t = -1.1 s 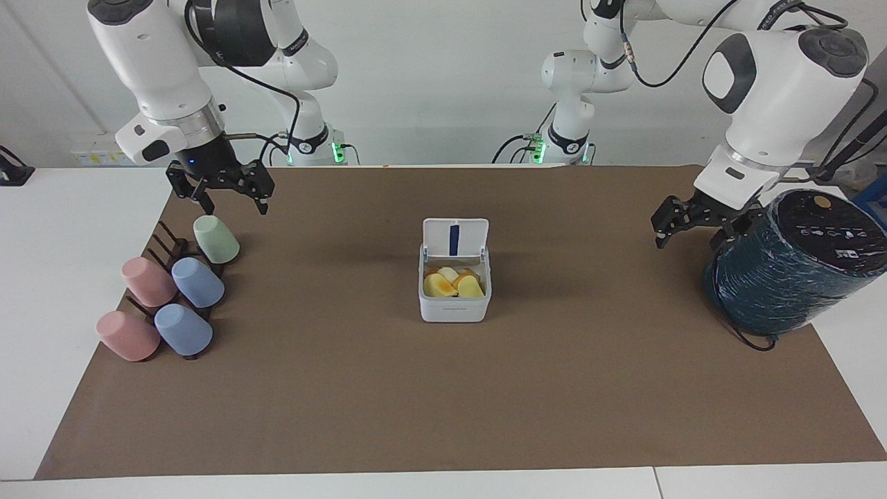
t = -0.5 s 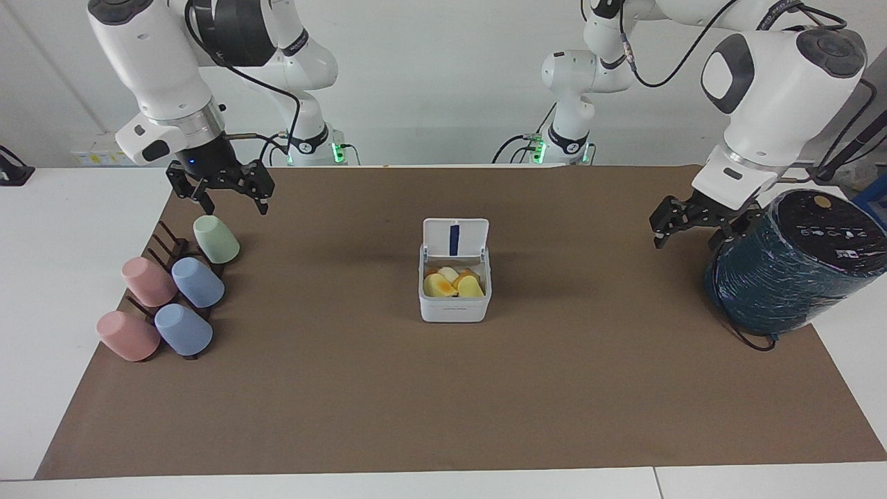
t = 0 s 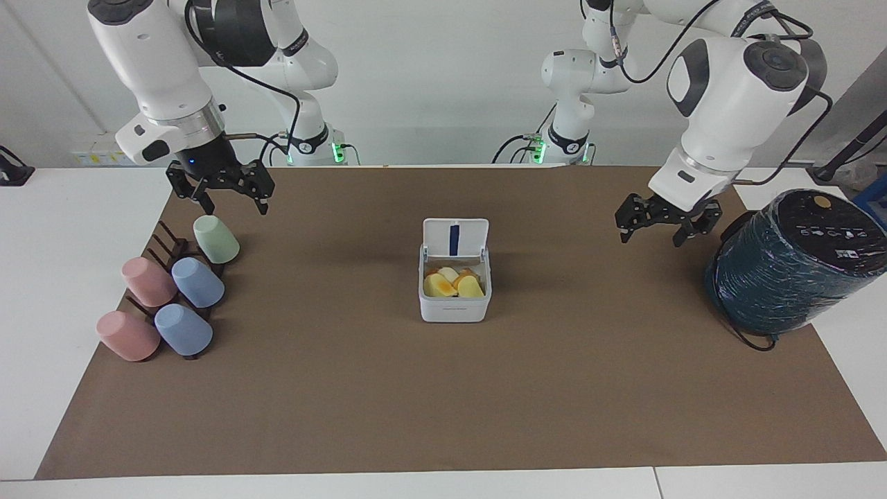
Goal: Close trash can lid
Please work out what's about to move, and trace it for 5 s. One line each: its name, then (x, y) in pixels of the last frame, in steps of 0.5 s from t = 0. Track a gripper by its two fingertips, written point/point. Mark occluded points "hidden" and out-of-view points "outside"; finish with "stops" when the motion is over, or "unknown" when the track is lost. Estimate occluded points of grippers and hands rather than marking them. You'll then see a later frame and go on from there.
white trash can lid: (455, 237) (455, 237) (455, 237) (455, 237) (455, 239) (455, 245) (455, 255) (455, 267) stops
robot's left gripper: (628, 239)/(677, 242) (563, 226)/(581, 226) (514, 208)/(518, 208) (475, 208)/(479, 208) (459, 214)/(463, 214) (449, 236)/(453, 237) (452, 259)/(457, 260) (448, 280)/(453, 280) (452, 290)/(456, 290) (450, 291)/(455, 292) (497, 280)/(503, 280)

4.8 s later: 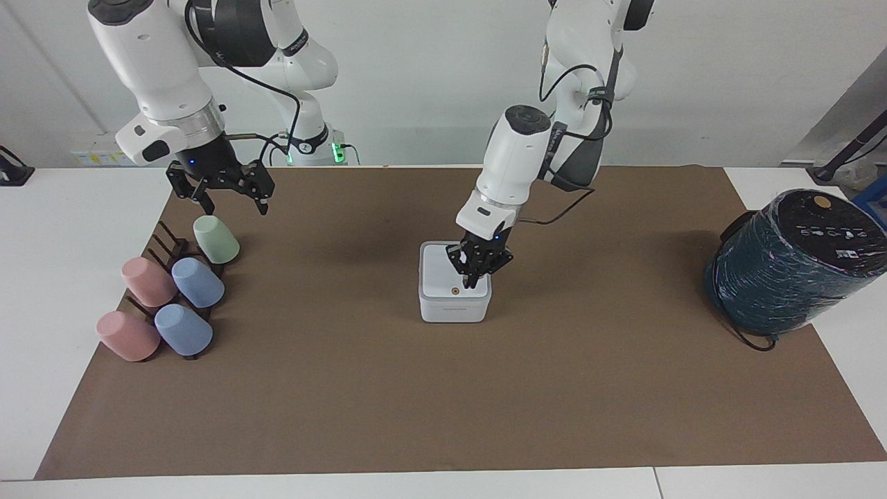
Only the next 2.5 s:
robot's left gripper: (467, 286)/(473, 286) (550, 269)/(558, 269) (658, 250)/(668, 251) (685, 227)/(704, 228) (675, 221)/(723, 225) (675, 220)/(727, 223)

